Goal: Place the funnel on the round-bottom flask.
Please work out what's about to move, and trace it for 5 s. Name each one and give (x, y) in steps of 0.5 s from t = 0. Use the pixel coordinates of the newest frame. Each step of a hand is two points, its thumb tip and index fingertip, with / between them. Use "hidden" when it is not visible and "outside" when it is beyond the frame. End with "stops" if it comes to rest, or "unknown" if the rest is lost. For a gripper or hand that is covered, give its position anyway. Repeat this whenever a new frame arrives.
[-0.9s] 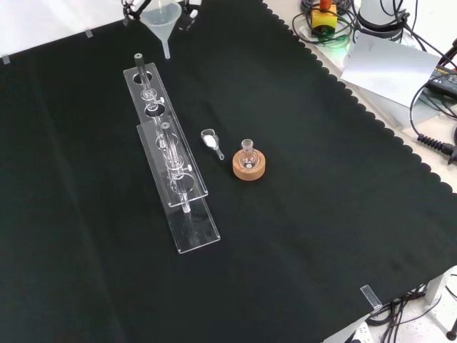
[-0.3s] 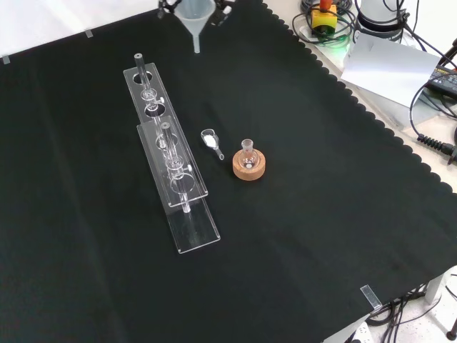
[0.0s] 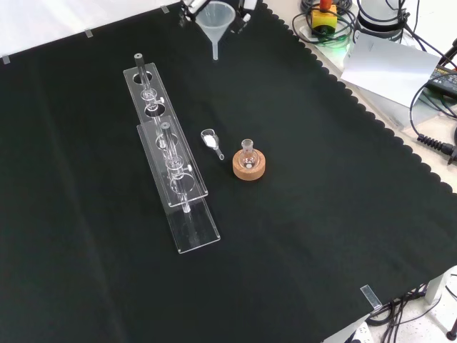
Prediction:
translucent plastic funnel: (215, 23) (226, 50) (236, 77) (240, 89) (244, 96) (247, 101) (250, 106) (250, 109) (250, 111) stops
white five-fingered robot hand: (233, 32)/(182, 25) (243, 58)/(194, 54) (253, 83)/(206, 85) (256, 94)/(210, 98) (261, 102)/(215, 106) (264, 106)/(218, 111) (267, 111)/(221, 116) (267, 114)/(221, 120) (266, 116)/(221, 123) stops

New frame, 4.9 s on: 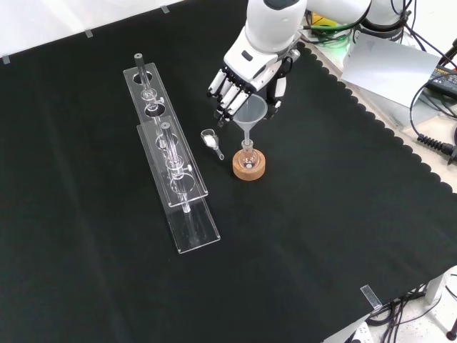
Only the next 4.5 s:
translucent plastic funnel: (249, 114) (248, 114) (249, 119) (246, 121) (246, 123) (247, 123) stops
white five-fingered robot hand: (266, 118)/(221, 126) (264, 118)/(218, 126) (266, 122)/(221, 131) (263, 125)/(218, 134) (263, 126)/(218, 136) (264, 127)/(219, 137) (266, 129)/(222, 139) stops

